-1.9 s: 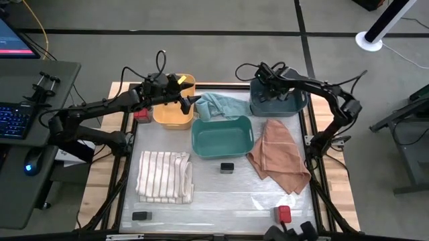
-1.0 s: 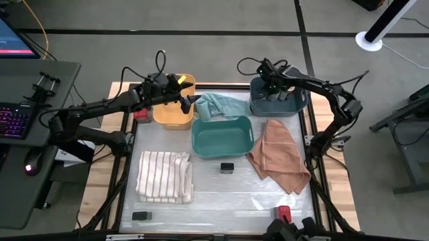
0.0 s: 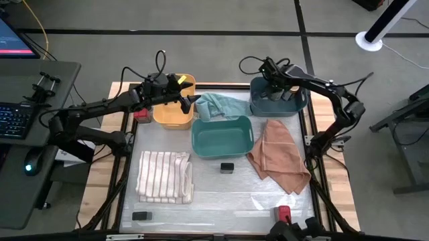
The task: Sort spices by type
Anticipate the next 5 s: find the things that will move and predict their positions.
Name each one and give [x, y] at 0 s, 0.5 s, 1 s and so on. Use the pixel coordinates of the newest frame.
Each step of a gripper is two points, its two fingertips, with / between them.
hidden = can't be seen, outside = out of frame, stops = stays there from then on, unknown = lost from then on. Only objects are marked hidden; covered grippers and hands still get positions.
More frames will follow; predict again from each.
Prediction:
robot's left gripper: [193, 85]/[200, 95] [167, 72]/[178, 80] [142, 85]/[156, 86] [140, 88]/[153, 89] [132, 88]/[144, 96] [135, 88]/[145, 94] [142, 90]/[142, 90] [140, 94]/[140, 94] [142, 97]/[142, 97] [147, 102]/[147, 102] [151, 109]/[151, 109]
robot's right gripper: [274, 87]/[274, 87] [265, 80]/[265, 80] [253, 82]/[253, 82] [251, 83]/[251, 83] [250, 84]/[250, 84] [249, 86]/[249, 86] [249, 88]/[249, 88] stops

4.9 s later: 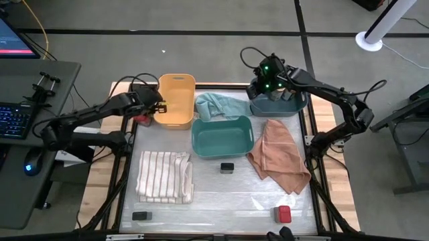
glass spice jar with wooden lid: hidden hidden [160, 131] [164, 145] stops
robot's left gripper: [152, 107]/[152, 107] [151, 115]/[151, 115] [158, 128]/[158, 128] [160, 144]/[160, 144] [157, 142]/[157, 142] [162, 135]/[162, 137] [151, 131]/[153, 145] [156, 130]/[158, 144] [153, 128]/[155, 143] [156, 129]/[157, 145] [156, 129]/[159, 146]

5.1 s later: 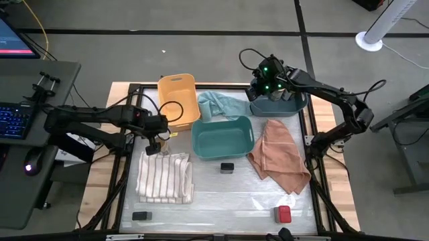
glass spice jar with wooden lid: [162, 146] [162, 146] [162, 146] hidden hidden hidden hidden [212, 101] [215, 97] stops
robot's left gripper: [155, 130]/[159, 146] [157, 133]/[159, 149] [157, 135]/[159, 151] [159, 137]/[161, 153] [162, 139]/[163, 149] [172, 129]/[173, 140] [197, 94]/[199, 106] [207, 91]/[209, 102] [210, 88]/[211, 100] [212, 87]/[213, 99] [213, 85]/[215, 97]
robot's right gripper: [247, 91]/[247, 91] [248, 92]/[248, 92] [248, 92]/[248, 92] [248, 92]/[248, 92] [248, 92]/[248, 92] [243, 89]/[243, 89] [236, 94]/[235, 92] [227, 106]/[229, 91] [221, 107]/[225, 90] [216, 104]/[221, 87] [214, 105]/[218, 89]

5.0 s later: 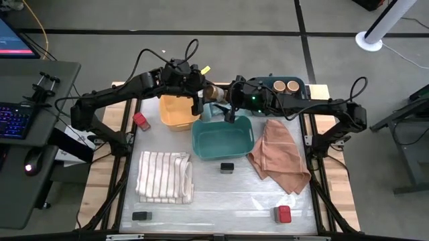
glass spice jar with wooden lid: [216, 94] [216, 93] [231, 88] [252, 86] [264, 87] [266, 87] [261, 94] [259, 102] stops
robot's left gripper: [213, 85]/[215, 97] [214, 84]/[216, 98] [202, 76]/[206, 90] [198, 91]/[201, 101] [211, 92]/[213, 101] [192, 73]/[195, 83] [175, 69]/[180, 80] [175, 71]/[180, 81] stops
robot's right gripper: [214, 105]/[218, 89] [214, 102]/[218, 89] [229, 96]/[234, 84] [252, 101]/[259, 93] [261, 90]/[271, 88] [259, 91]/[269, 90] [257, 92]/[270, 91] [250, 89]/[262, 87] [254, 89]/[264, 84] [252, 97]/[261, 93] [250, 99]/[258, 95]

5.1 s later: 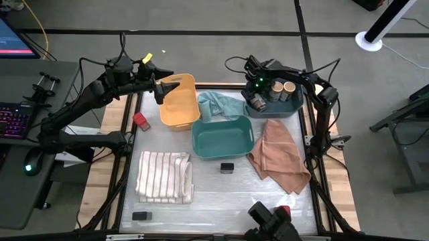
glass spice jar with wooden lid: [286, 92] [287, 94] [288, 95] [289, 96] [289, 97] [290, 99] stops
robot's right gripper: [249, 99]/[258, 94] [253, 98]/[258, 95] [254, 97]/[258, 94] [252, 97]/[261, 92] [252, 97]/[262, 94] [255, 95]/[266, 92] [254, 94]/[265, 92] [253, 98]/[264, 96] [254, 97]/[265, 96] [258, 95]/[262, 95] [262, 89]/[264, 88]

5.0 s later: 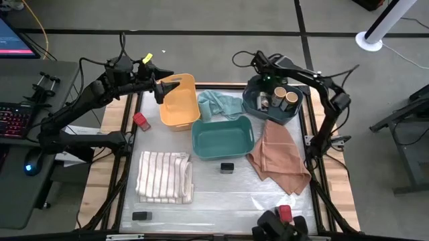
glass spice jar with wooden lid: [263, 102] [264, 103] [264, 103] hidden hidden hidden [247, 88] [237, 93] [228, 93] [225, 86] [224, 84]
robot's left gripper: [174, 73]/[179, 83] [174, 73]/[179, 83] [174, 73]/[179, 83] [174, 70]/[179, 80] [174, 70]/[179, 79] [174, 70]/[179, 79] [189, 78]/[192, 87] [218, 94]/[217, 108] [219, 89]/[217, 101] [222, 81]/[219, 93] [228, 87]/[223, 100]
robot's right gripper: [262, 89]/[264, 88] [258, 101]/[269, 97] [258, 111]/[270, 108] [255, 112]/[267, 109] [256, 112]/[266, 109] [256, 107]/[265, 102] [255, 95]/[264, 88] [239, 117]/[244, 106] [223, 110]/[228, 98] [218, 103]/[221, 90] [215, 103]/[217, 90]

